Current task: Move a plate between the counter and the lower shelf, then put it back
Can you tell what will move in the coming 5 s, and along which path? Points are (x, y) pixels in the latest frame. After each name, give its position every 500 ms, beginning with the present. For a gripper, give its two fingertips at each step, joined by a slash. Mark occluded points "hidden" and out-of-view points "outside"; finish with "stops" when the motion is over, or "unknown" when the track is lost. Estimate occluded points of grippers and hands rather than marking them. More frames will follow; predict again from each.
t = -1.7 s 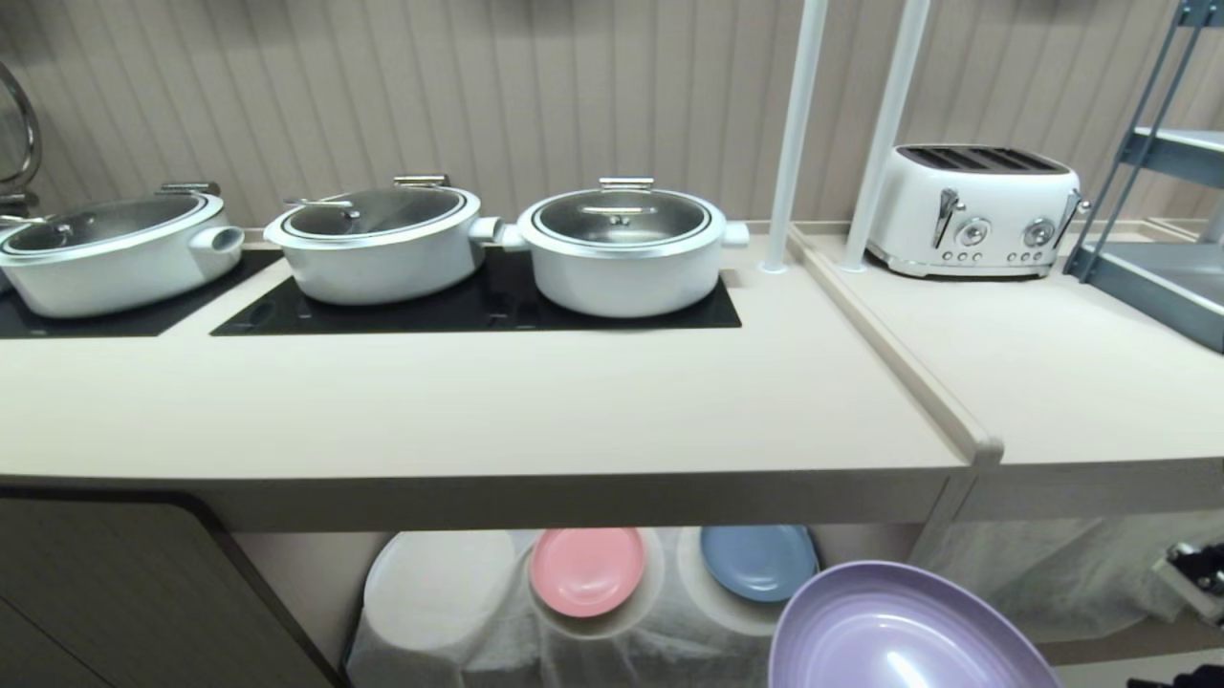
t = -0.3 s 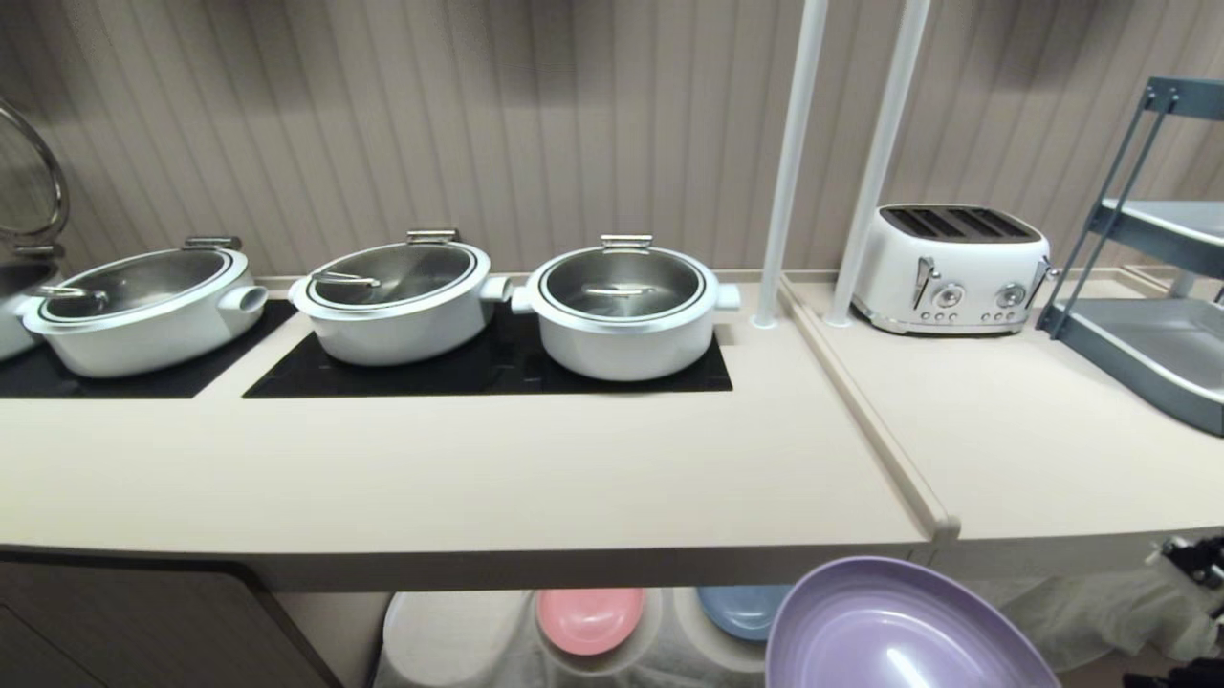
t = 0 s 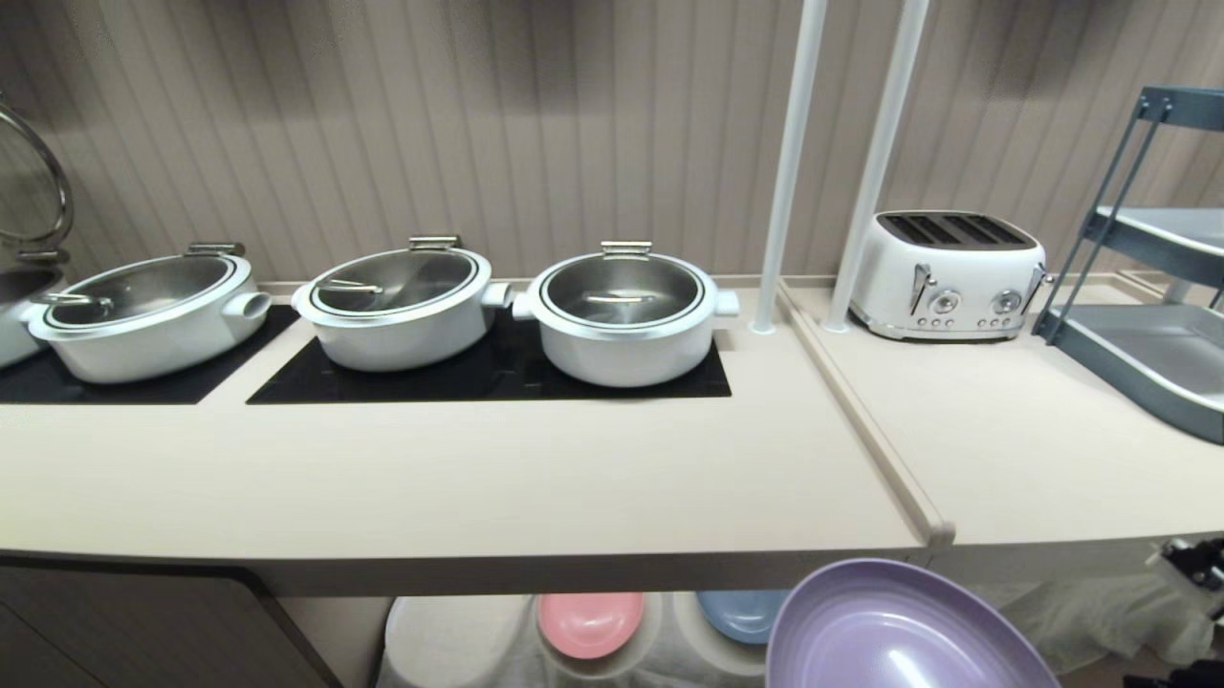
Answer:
purple plate: (914, 673) (911, 669) (894, 642) (849, 576) (792, 513) (744, 477) (721, 468) stops
robot's right gripper: outside outside (999, 653)/(1005, 655) (939, 561)/(944, 563) (874, 502)/(878, 504) (811, 471)/(816, 473) (784, 464)/(787, 465) stops

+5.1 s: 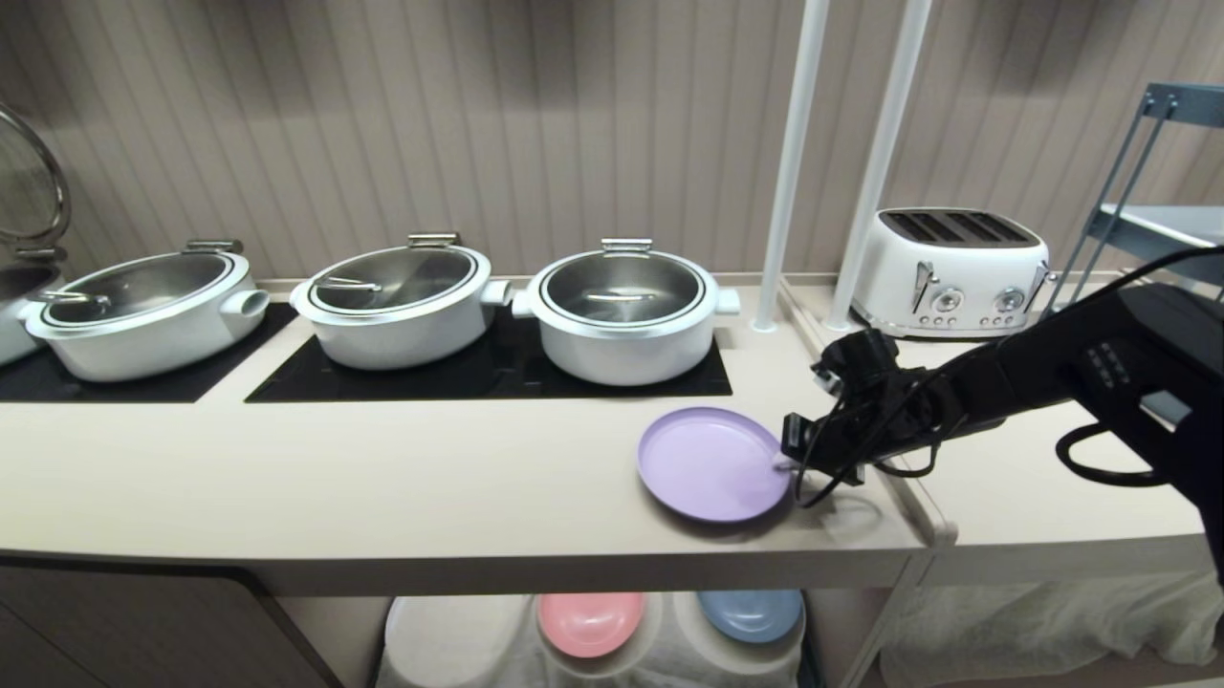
robot's right gripper: (778, 468)/(782, 469) (766, 460)/(793, 472) (756, 449)/(803, 471) (766, 423)/(824, 449) (802, 429)/(850, 449) (861, 442)/(864, 443) (938, 427)/(941, 428) (1070, 494)/(1074, 494) (1188, 619)/(1192, 619) outside outside

